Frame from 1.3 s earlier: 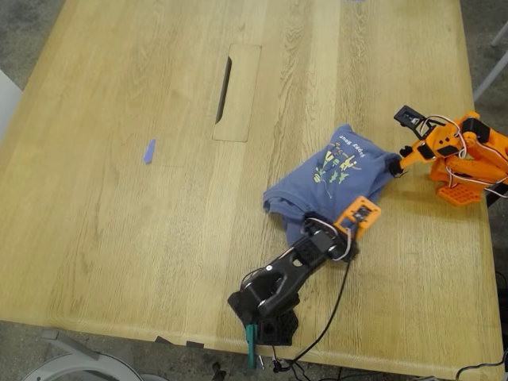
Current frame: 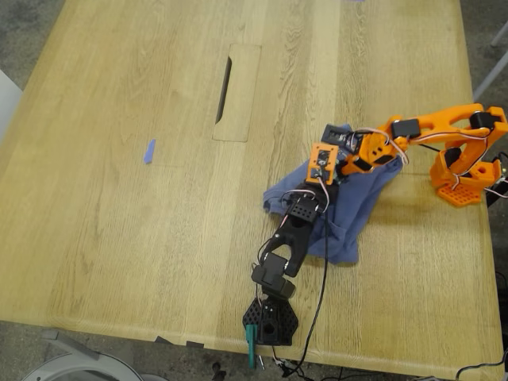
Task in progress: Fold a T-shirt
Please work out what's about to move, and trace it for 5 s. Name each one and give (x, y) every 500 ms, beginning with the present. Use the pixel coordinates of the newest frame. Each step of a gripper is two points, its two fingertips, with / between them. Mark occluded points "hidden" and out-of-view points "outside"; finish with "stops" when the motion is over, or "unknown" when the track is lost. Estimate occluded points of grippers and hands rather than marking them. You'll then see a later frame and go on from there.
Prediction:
left gripper: (326, 192)/(322, 190) (307, 194)/(303, 194) (280, 201)/(276, 202) (300, 199)/(296, 198) (319, 196)/(315, 195) (331, 194)/(327, 193) (308, 195)/(304, 194) (276, 200)/(272, 201) (249, 210)/(245, 213) (213, 244)/(210, 247) (208, 289)/(208, 293)
right gripper: (337, 179)/(335, 175) (350, 179)/(347, 174) (368, 162)/(367, 156) (359, 166)/(357, 161) (349, 170)/(347, 165) (343, 176)/(340, 171) (354, 180)/(351, 174) (377, 165)/(375, 160) (403, 148)/(402, 145) (426, 137)/(425, 135) (466, 129)/(467, 127)

